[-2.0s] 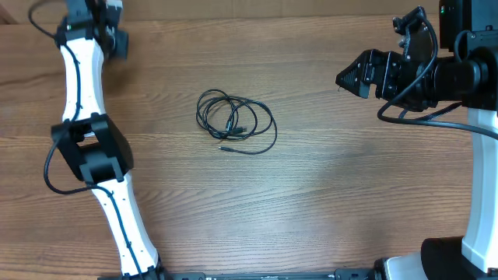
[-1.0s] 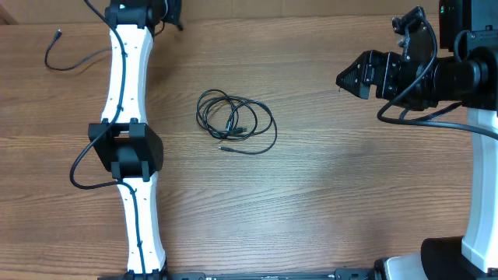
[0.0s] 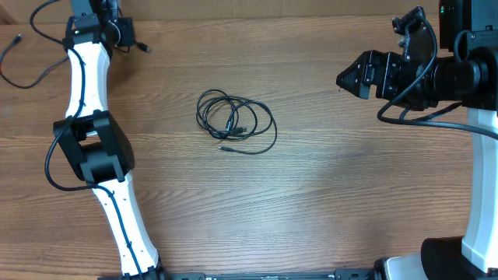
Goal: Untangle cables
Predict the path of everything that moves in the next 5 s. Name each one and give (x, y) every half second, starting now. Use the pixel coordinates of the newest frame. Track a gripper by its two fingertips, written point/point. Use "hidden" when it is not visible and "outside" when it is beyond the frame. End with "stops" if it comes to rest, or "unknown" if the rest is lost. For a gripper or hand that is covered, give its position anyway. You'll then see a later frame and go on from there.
black cable with dark plugs: (66, 58) (68, 56) (75, 51) (76, 51) (76, 51) (76, 51) (76, 55) stops
robot's left gripper: (115, 28)/(135, 27) (117, 25)/(146, 23) (143, 46)/(158, 46) (138, 50)/(154, 52) (124, 16)/(153, 16) (152, 46)/(154, 46) (122, 41)/(156, 43) (185, 54)/(214, 47) (223, 94)/(257, 89) (190, 108)/(238, 111) (212, 122)/(239, 120)
robot's right gripper: (340, 83)/(375, 91) (340, 83)/(375, 91) (340, 83)/(375, 91) (340, 83)/(375, 91) (341, 83)/(376, 91) (341, 83)/(376, 91) (341, 85)/(376, 93) (342, 88)/(384, 97) (342, 90)/(384, 98) (334, 101)/(373, 111) (333, 106)/(371, 116)

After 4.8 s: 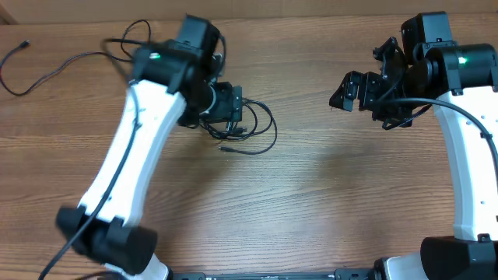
black cable with silver plugs: (229, 116) (229, 116) (229, 116) (229, 116) (228, 114) (237, 97) (283, 63) (311, 61) (303, 68) (272, 81) (235, 93)
thin black cable: (240, 125) (240, 125) (240, 125) (240, 125) (240, 125) (247, 121) (274, 106) (288, 116) (295, 123) (297, 129) (296, 132)
robot's left gripper: (206, 118)/(240, 115) (209, 126)/(234, 125) (194, 120)/(216, 117) (207, 117)/(219, 116) (213, 124)/(214, 124) (251, 81)/(251, 81) (280, 30)/(280, 30) outside outside outside (136, 46)/(136, 46)
robot's right gripper: (333, 105)/(371, 115) (333, 106)/(371, 117) (333, 105)/(371, 115) (332, 110)/(370, 120) (332, 109)/(370, 120) (331, 107)/(369, 118) (327, 97)/(363, 108) (320, 76)/(353, 88) (344, 94)/(344, 94) (372, 101)/(372, 101) (424, 109)/(424, 109)

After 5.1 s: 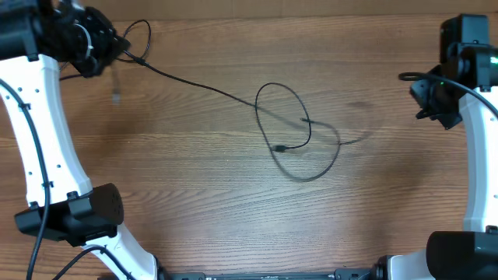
black cable with silver plugs: (226, 95) (222, 78) (244, 61) (237, 72) (224, 78) (219, 82) (223, 86) (244, 55) (258, 61) (262, 82) (248, 96)
thin black cable: (296, 132) (289, 119) (286, 114) (274, 116) (259, 126) (258, 129) (249, 150) (246, 153) (256, 163) (253, 161) (252, 166)
robot's left gripper: (126, 40)/(126, 40) outside outside outside outside outside outside (128, 6)/(128, 6) (122, 43)/(146, 21) (151, 33)/outside (203, 50)/(213, 7)
robot's right gripper: (432, 108)/(432, 108) (411, 91)/(429, 110) (335, 95)/(372, 114) (307, 96)/(342, 108) (253, 86)/(272, 77) (201, 91)/(210, 81) (219, 73)/(219, 73) (283, 8)/(283, 8) (295, 12)/(295, 12) (262, 36)/(262, 36) (237, 78)/(237, 78)

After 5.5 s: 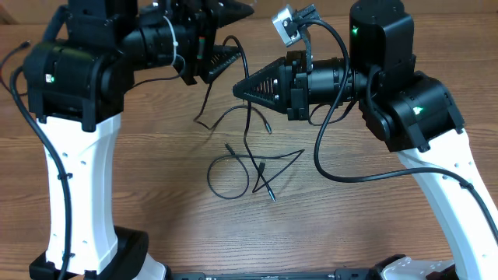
black cable with silver plugs: (235, 110) (235, 110) (235, 110) (241, 88) (231, 62) (221, 53) (230, 62) (206, 69) (170, 83) (119, 106) (101, 119)
thin black cable: (251, 171) (250, 171) (250, 171) (250, 166) (245, 155) (235, 149) (239, 158) (254, 163) (263, 166) stops
robot's left gripper: (242, 48)/(252, 12) (247, 45)/(252, 26) (249, 40)/(250, 35) (252, 1)/(252, 1) outside outside outside outside outside (84, 25)/(84, 25) (42, 52)/(42, 52)
robot's right gripper: (237, 90)/(237, 90) (237, 85)/(237, 85) (238, 83)/(238, 83) (232, 99)/(246, 75) (301, 64)/(330, 66) (317, 72)/(351, 79) (293, 70)/(320, 85) (293, 87)/(317, 101) (294, 90)/(319, 104) stops

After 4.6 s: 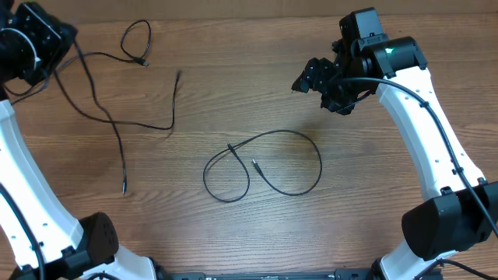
black cable with silver plugs: (109, 110) (99, 121) (95, 127) (91, 127) (88, 128) (84, 128) (84, 128) (83, 130) (68, 135) stops
robot's left gripper: (74, 31)/(74, 30) (33, 57)/(34, 57) (8, 96)/(8, 95) (2, 113)/(2, 113) outside/(7, 106) (15, 121)/(33, 101) (17, 120)/(32, 100) (38, 120)/(38, 120) outside/(1, 130) outside/(12, 103) (49, 124)/(74, 94)
robot's right gripper: (296, 89)/(322, 103) (296, 89)/(322, 103) (296, 89)/(322, 103) (296, 90)/(322, 104) (296, 89)/(322, 104) (296, 89)/(323, 105) (296, 90)/(323, 105) (296, 91)/(324, 107) (296, 93)/(324, 108) (297, 94)/(325, 110) (297, 97)/(326, 113)

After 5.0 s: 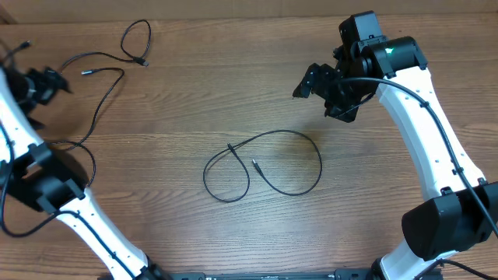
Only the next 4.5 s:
black cable with silver plugs: (68, 135) (68, 135) (68, 135) (68, 135) (68, 136) (70, 132) (73, 122) stops
robot's left gripper: (49, 124)/(74, 94) (42, 138)/(74, 105) (74, 168)/(100, 142) (85, 175)/(102, 158) (92, 170)/(93, 170) (92, 142)/(92, 141) (82, 90)/(82, 89) (98, 88)/(112, 73) (112, 91)/(131, 82) (113, 91)/(125, 89)

